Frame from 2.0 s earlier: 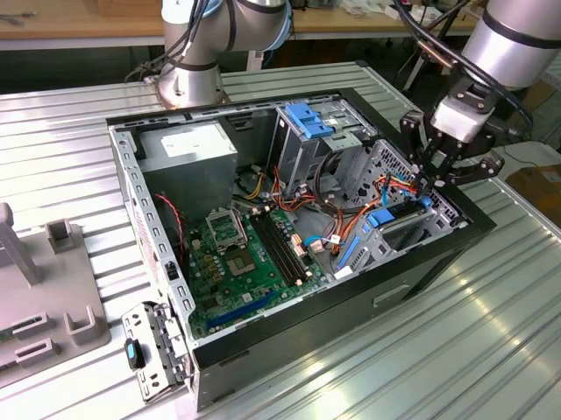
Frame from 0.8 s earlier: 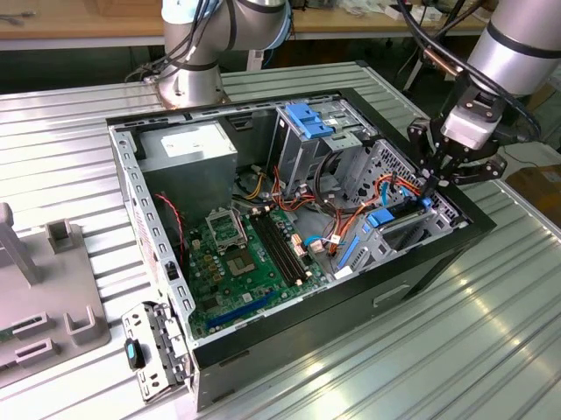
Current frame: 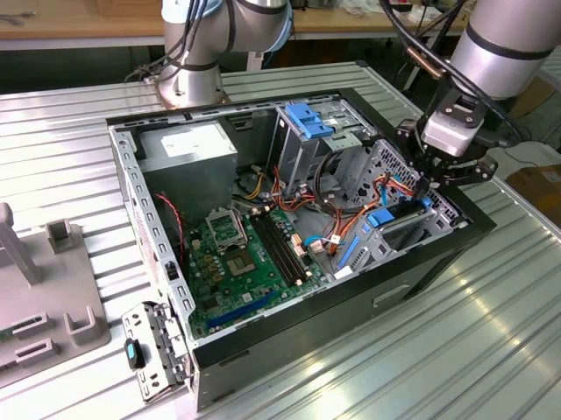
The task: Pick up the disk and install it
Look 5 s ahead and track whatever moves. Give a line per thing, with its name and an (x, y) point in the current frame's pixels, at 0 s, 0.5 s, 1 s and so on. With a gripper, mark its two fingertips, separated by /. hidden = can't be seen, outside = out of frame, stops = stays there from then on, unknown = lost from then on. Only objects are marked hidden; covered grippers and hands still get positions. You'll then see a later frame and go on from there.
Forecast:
multicolored power cable: (379, 194) (379, 195) (380, 195) (380, 196) (380, 196) (380, 198) (380, 200) (376, 204) (372, 209) (367, 213) (366, 214)
gripper: (419, 189)/(419, 189) (407, 185)/(407, 185) (403, 182)/(403, 183) (394, 168)/(394, 168) (394, 165)/(395, 165) (394, 169)/(394, 169) (390, 175)/(391, 176) (381, 185)/(381, 185) (366, 191)/(366, 191) (367, 190)/(368, 190) (380, 185)/(380, 185)

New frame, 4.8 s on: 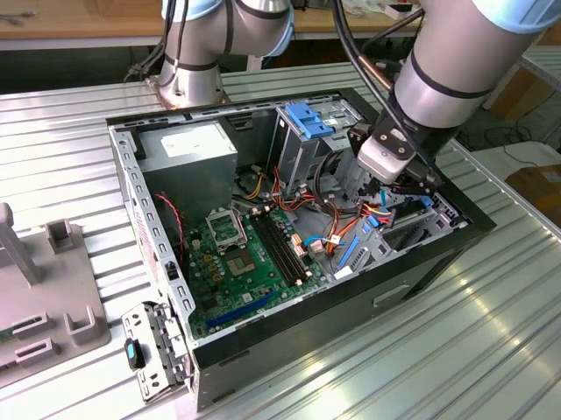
gripper: (374, 187)/(375, 188) (383, 184)/(383, 184) (386, 183)/(386, 183) (392, 176)/(392, 176) (393, 176)/(393, 177) (396, 174)/(396, 175) (398, 175)/(399, 176) (401, 177)/(402, 177) (406, 180)/(406, 180) (406, 181)/(406, 181) (408, 185)/(408, 185)

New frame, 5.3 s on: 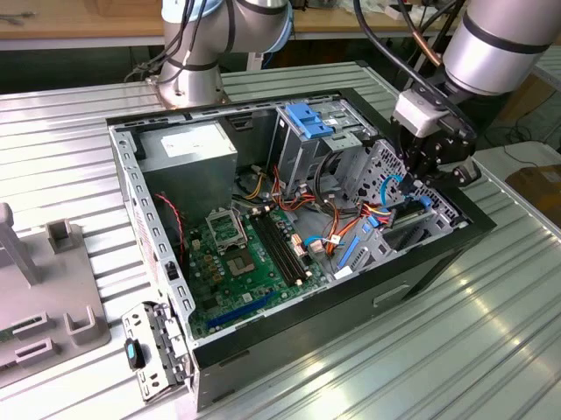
gripper: (408, 187)/(409, 187) (412, 188)/(412, 189) (416, 190)/(416, 191) (417, 190)/(417, 190) (417, 190)/(422, 195) (411, 183)/(427, 199) (411, 187)/(426, 204) (409, 184)/(423, 202) (405, 179)/(417, 197) stops

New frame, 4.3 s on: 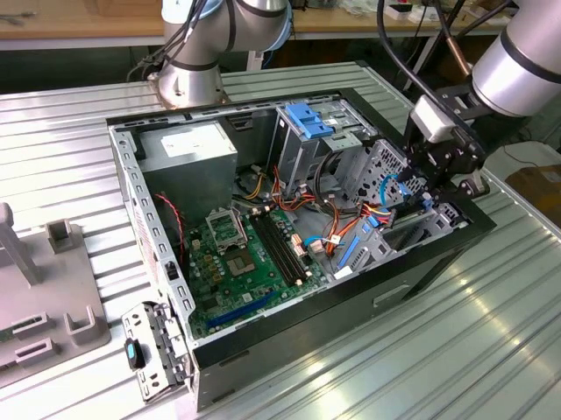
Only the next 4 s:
gripper: (406, 179)/(417, 197) (409, 177)/(420, 196) (410, 178)/(420, 197) (409, 179)/(419, 198) (407, 181)/(417, 200) (407, 183)/(416, 198) (410, 189)/(412, 193) stops

